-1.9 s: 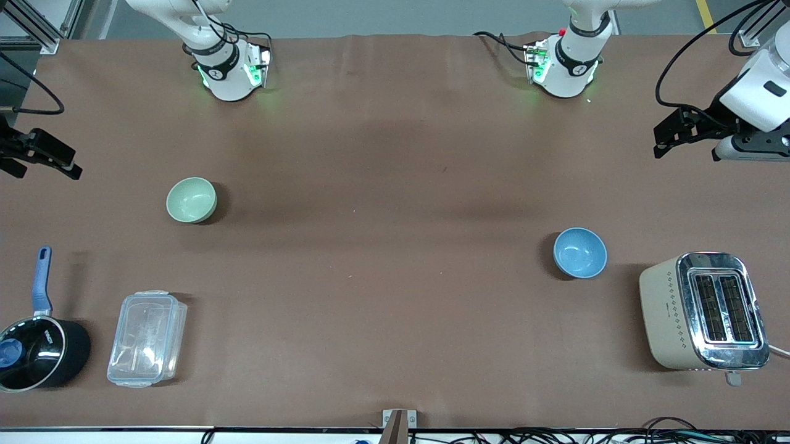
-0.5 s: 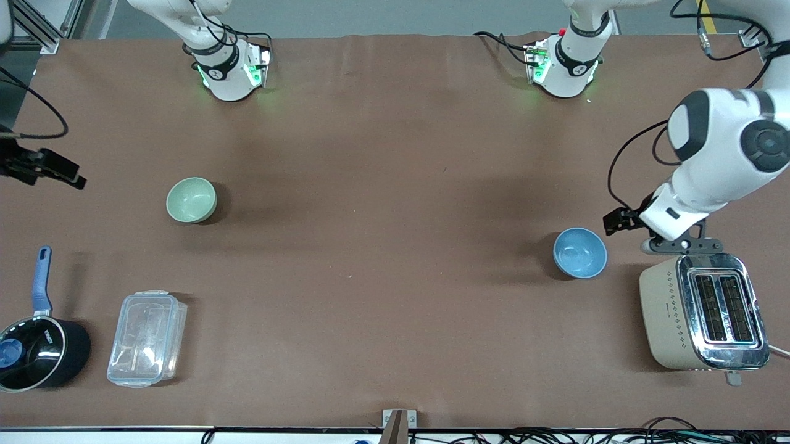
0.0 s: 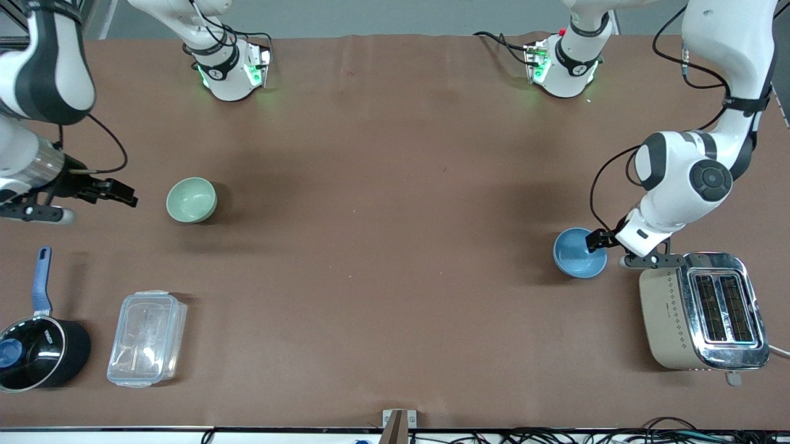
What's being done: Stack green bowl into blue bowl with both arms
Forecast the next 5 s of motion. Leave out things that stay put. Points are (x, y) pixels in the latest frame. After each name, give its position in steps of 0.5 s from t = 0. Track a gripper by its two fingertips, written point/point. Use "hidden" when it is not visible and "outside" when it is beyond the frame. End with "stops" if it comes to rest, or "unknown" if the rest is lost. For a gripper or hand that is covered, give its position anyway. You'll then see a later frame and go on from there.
green bowl: (191, 200) (191, 200) (191, 200) (191, 200) (191, 200) (191, 200) (194, 199) (184, 197) (181, 199) (229, 204) (296, 207)
blue bowl: (580, 253) (580, 253) (575, 256) (544, 259) (481, 250) (412, 238) (383, 228) (377, 221) stops
robot's left gripper: (590, 251)/(624, 250) (586, 254)/(609, 254) (595, 257)/(597, 257) (577, 262)/(578, 262) (492, 246)/(494, 246) (426, 236)/(428, 236) (403, 224)/(404, 224) (395, 220)/(397, 219) (403, 242)/(427, 239) (511, 262)/(552, 249) (636, 224)/(688, 216)
robot's right gripper: (98, 200)/(135, 203) (125, 198)/(158, 198) (148, 203)/(178, 203) (150, 206)/(179, 205) (155, 203)/(184, 203) (161, 201)/(185, 201) (174, 202)/(176, 202) (167, 199)/(169, 199) (138, 202)/(139, 202) (202, 207)/(204, 207) (304, 205)/(305, 205)

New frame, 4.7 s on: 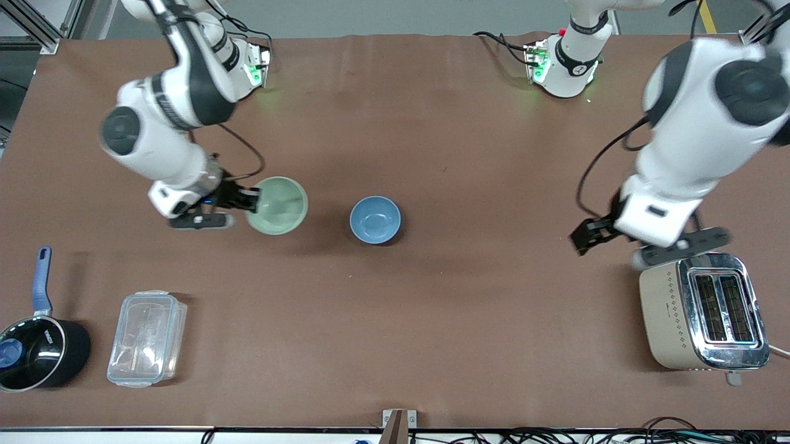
green bowl: (276, 206) (315, 208) (353, 211) (378, 214) stops
robot's left gripper: (579, 251)/(625, 238) (656, 201)/(710, 195) (672, 177)/(727, 175) (669, 174)/(724, 172) (669, 174)/(724, 173) (669, 175)/(725, 173) (669, 175)/(724, 174) (668, 175)/(723, 174) (665, 175)/(721, 174) (664, 175)/(720, 174) (656, 174)/(712, 174)
robot's right gripper: (253, 209)/(255, 209) (326, 206)/(328, 206) (347, 213)/(348, 213) (354, 215)/(355, 215) (353, 219)/(355, 219) (351, 220)/(355, 220) (336, 217)/(363, 217) (251, 215)/(290, 218) (158, 232)/(199, 236) (54, 218)/(103, 221) (14, 183)/(67, 183)

